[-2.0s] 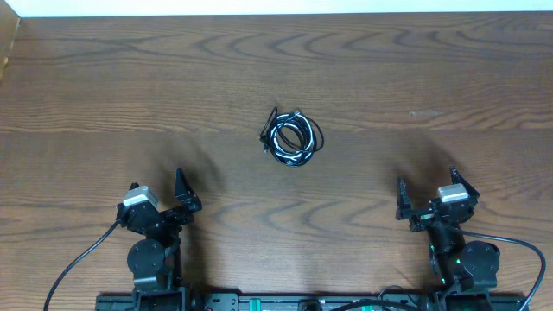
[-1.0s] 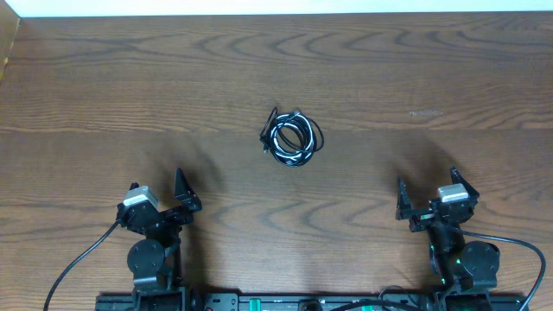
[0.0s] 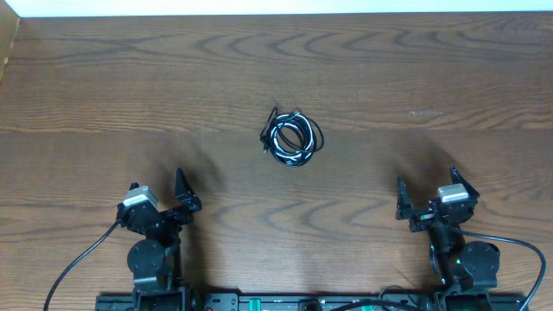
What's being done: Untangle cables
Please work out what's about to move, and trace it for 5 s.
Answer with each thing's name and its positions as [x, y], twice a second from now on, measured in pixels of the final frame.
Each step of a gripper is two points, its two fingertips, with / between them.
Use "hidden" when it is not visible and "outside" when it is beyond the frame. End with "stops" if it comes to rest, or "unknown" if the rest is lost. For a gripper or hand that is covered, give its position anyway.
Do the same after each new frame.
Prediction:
robot's left gripper: [138, 184]/[179, 171] [138, 184]/[179, 171] [138, 185]/[179, 172] [139, 186]/[181, 172] [131, 172]/[175, 159] [124, 164]/[173, 152] [134, 149]/[182, 142] [149, 126]/[195, 118] [179, 127]/[218, 119] [212, 116]/[252, 114] [233, 118]/[272, 115]
robot's right gripper: [400, 178]/[448, 169] [399, 178]/[448, 169] [400, 177]/[449, 168] [401, 176]/[450, 166] [404, 174]/[456, 164] [409, 156]/[463, 145] [396, 125]/[446, 108] [385, 104]/[430, 88] [376, 105]/[417, 90] [369, 106]/[406, 102] [368, 107]/[404, 105]

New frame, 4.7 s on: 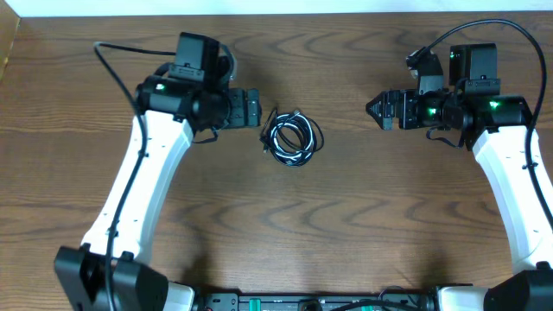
black cable: [291, 138] [291, 138] [291, 138] [291, 138] [291, 138] [292, 138] [293, 138] [293, 138] [295, 137] [291, 133] [270, 138]
white cable: [292, 138] [292, 138] [292, 138] [292, 138] [292, 138] [292, 138] [292, 138] [292, 138] [295, 138] [292, 136] [264, 141]
robot's left gripper: [221, 113]/[261, 111] [244, 120]/[281, 118] [256, 125]/[291, 124] [258, 122]/[292, 122] [260, 125]/[293, 125] [266, 123]/[297, 123] [274, 123]/[297, 124] [269, 123]/[287, 123] [276, 124]/[278, 124] [278, 96]/[279, 96] [272, 77]/[274, 77]

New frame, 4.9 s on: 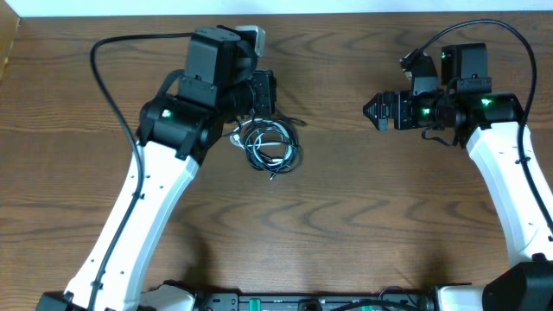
black cable: [270, 139] [269, 135] [269, 126] [264, 124] [264, 124] [264, 124] [263, 125] [263, 125] [270, 123] [304, 108] [327, 98]
white cable: [264, 141] [263, 141] [263, 140] [262, 140] [262, 140] [262, 140] [262, 140] [261, 140] [269, 139] [320, 108] [358, 84]
robot's left gripper: [273, 81]/[275, 81] [282, 57]/[284, 57] [275, 14]/[277, 14] outside [221, 10]/[223, 10] [221, 10]/[223, 10] [221, 10]/[223, 10] [221, 10]/[223, 10] [228, 12]/[230, 12] [213, 51]/[215, 51] [200, 74]/[201, 73]
robot's right gripper: [365, 109]/[402, 106] [365, 109]/[402, 105] [362, 109]/[398, 106] [326, 112]/[357, 107] [292, 123]/[319, 121] [284, 121]/[306, 123] [278, 132]/[293, 133] [281, 139]/[285, 139] [289, 138]/[289, 138] [346, 95]/[346, 95] [373, 52]/[373, 52]

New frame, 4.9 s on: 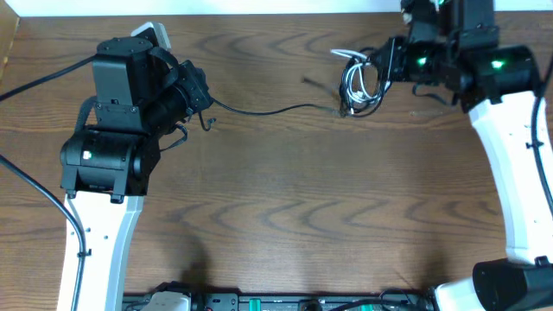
black cable: [328, 93] [320, 115] [302, 133] [300, 134] [298, 135] [298, 137] [301, 137] [303, 135] stops
white cable: [359, 79] [353, 99] [337, 113] [335, 113] [333, 113] [331, 116] stops
robot's left gripper: [200, 73]/[201, 72] [200, 94]/[201, 94] [170, 121]/[174, 119] [170, 121]/[196, 115] [228, 101]/[250, 103] [246, 102]/[267, 106] [243, 97]/[265, 100] [289, 100]/[310, 104] [324, 113]/[342, 116] [338, 110]/[362, 104] [352, 114]/[373, 99]
robot's right gripper: [372, 57]/[372, 57] [355, 80]/[355, 80] [353, 95]/[353, 95] [346, 99]/[346, 99] [345, 99]/[345, 99] [334, 109]/[338, 110] [312, 108]/[350, 112] [375, 84]/[411, 97] [386, 86]/[422, 99] [391, 91]/[429, 103] [409, 91]/[449, 104]

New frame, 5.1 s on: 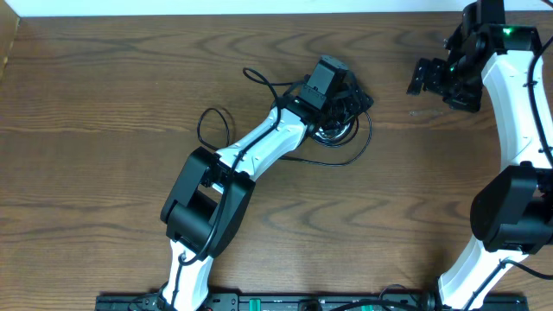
black cable: [306, 133] [306, 133] [307, 133] [305, 133] [297, 150] [290, 148] [285, 137] [280, 126] [268, 114] [262, 134] [262, 148]
white cable: [329, 116] [329, 116] [331, 116] [336, 112] [325, 136] [314, 137] [317, 132] [320, 126] [322, 123] [333, 123] [326, 129]
robot's left gripper: [353, 115]/[373, 99] [358, 118]/[378, 101] [366, 112]/[374, 106] [367, 120]/[368, 120] [321, 127]/[322, 127] [312, 125]/[314, 125] [305, 114]/[306, 113] [291, 100]/[292, 100] [204, 69]/[205, 69] [142, 68]/[142, 67] [166, 111]/[167, 110]
robot's right gripper: [410, 91]/[449, 104] [410, 91]/[449, 104] [410, 91]/[449, 104] [410, 91]/[447, 104] [374, 88]/[405, 94] [334, 99]/[358, 99] [310, 125]/[330, 126] [331, 136]/[331, 136] [343, 131]/[343, 131] [356, 132]/[359, 133] [351, 129]/[355, 130]

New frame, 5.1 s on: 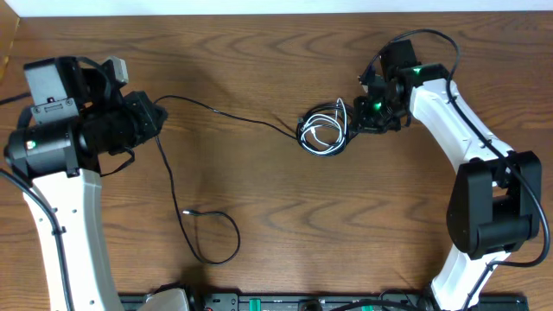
black cable: [263, 150] [254, 134] [254, 132] [254, 130] [254, 130] [254, 130] [254, 129] [256, 128] [260, 125] [258, 125] [252, 123]
white cable: [323, 130] [305, 127] [303, 126] [301, 126] [301, 125] [301, 125] [301, 125] [303, 125] [305, 123] [300, 119] [287, 119]
robot's left gripper: [161, 112]/[163, 111] [146, 66]/[148, 65] [149, 82]/[169, 78] [179, 100]/[205, 95] [268, 112]/[289, 112] [306, 118]/[324, 116] [307, 122]/[319, 120] [315, 127]/[316, 127] [313, 117]/[314, 116] [305, 110]/[307, 110] [294, 104]/[295, 103]
robot's right gripper: [351, 127]/[354, 128] [350, 127]/[355, 128] [347, 127]/[359, 128] [344, 127]/[364, 129] [355, 123]/[377, 127] [357, 124]/[380, 128] [359, 125]/[383, 128] [359, 125]/[383, 128] [354, 123]/[375, 127] [340, 120]/[357, 125] [321, 127]/[338, 132]

